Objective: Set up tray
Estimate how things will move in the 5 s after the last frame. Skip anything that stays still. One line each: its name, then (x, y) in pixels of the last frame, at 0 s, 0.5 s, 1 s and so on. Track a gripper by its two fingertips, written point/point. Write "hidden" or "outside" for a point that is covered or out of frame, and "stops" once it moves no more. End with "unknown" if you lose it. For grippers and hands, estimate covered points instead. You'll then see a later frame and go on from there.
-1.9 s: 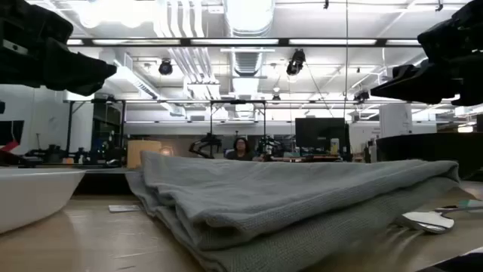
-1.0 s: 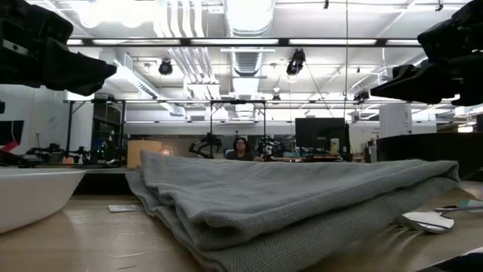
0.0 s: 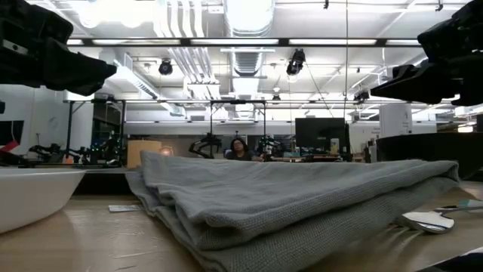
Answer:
robot's left gripper: (112, 74)/(107, 72) (112, 75)/(107, 72) (112, 74)/(107, 72) (112, 74)/(107, 72) (112, 74)/(107, 72) (112, 74)/(107, 72) (112, 74)/(107, 72) (112, 74)/(107, 72) (112, 74)/(107, 72) (112, 74)/(107, 72) (127, 62)/(126, 60)

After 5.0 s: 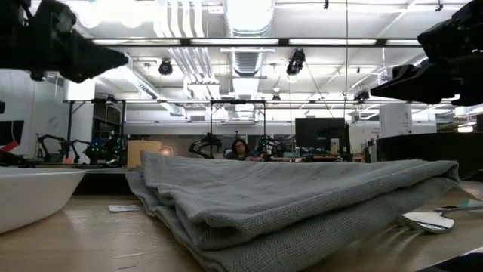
robot's left gripper: (127, 62)/(126, 60) (126, 52)/(125, 50) (127, 47)/(125, 41) (125, 45)/(128, 37) (123, 51)/(130, 46) (129, 68)/(139, 68) (141, 108)/(149, 108) (149, 132)/(156, 133) (151, 139)/(158, 141) (152, 147)/(160, 149) (153, 149)/(160, 152)

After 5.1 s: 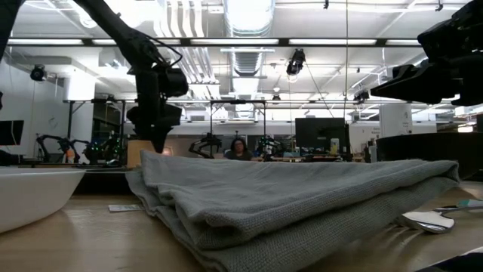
peach mug: (146, 159) (145, 158) (148, 150) (156, 138) (161, 141) (156, 155) stops
robot's left gripper: (152, 150)/(159, 152) (151, 155)/(151, 155) (153, 146)/(153, 146) (161, 131)/(161, 131) (165, 134)/(165, 134) (159, 148)/(159, 148) (160, 150)/(160, 150) (160, 150)/(161, 150) (162, 146)/(163, 146) (164, 116)/(166, 115) (166, 88)/(165, 85)

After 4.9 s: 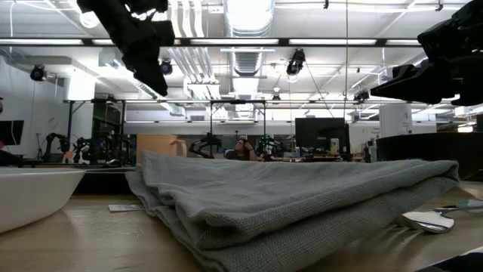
white plate: (23, 196) (23, 196) (23, 196) (23, 196) (23, 196) (25, 201) (28, 206) (30, 210) (20, 146) (26, 109) (56, 112)
robot's left gripper: (166, 91)/(166, 88) (160, 82)/(155, 75) (133, 79)/(121, 69) (91, 112)/(65, 104) (86, 153)/(53, 151) (96, 164)/(61, 165) (86, 173)/(70, 174) (64, 172)/(63, 172) (45, 149)/(44, 149) (95, 63)/(94, 63) (156, 79)/(156, 79)

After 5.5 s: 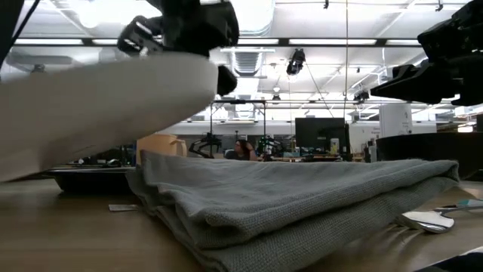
white plate: (87, 115) (124, 135) (142, 146) (149, 150) (155, 155) (157, 158) (156, 162) (155, 165) (156, 169) stops
robot's left gripper: (190, 102)/(190, 102) (208, 115)/(208, 115) (210, 132)/(210, 132) (215, 134)/(215, 134) (217, 140)/(217, 140) (219, 145)/(219, 145) (209, 151)/(209, 151) (211, 152)/(207, 149) (216, 152)/(211, 150) (218, 153)/(214, 150) (231, 129)/(228, 121)

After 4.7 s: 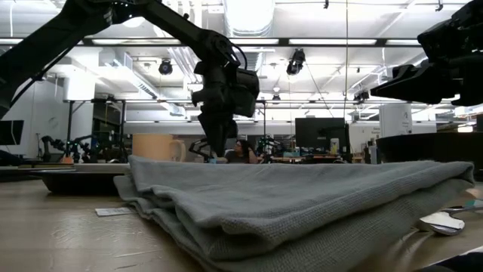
robot's left gripper: (218, 152)/(215, 149) (242, 92)/(236, 82) (239, 58)/(229, 46) (210, 42)/(197, 29) (191, 27)/(180, 18) (190, 38)/(183, 31) (175, 29)/(164, 19) (152, 35)/(139, 27) (151, 30)/(138, 22) (166, 39)/(160, 33) (138, 24)/(130, 18)

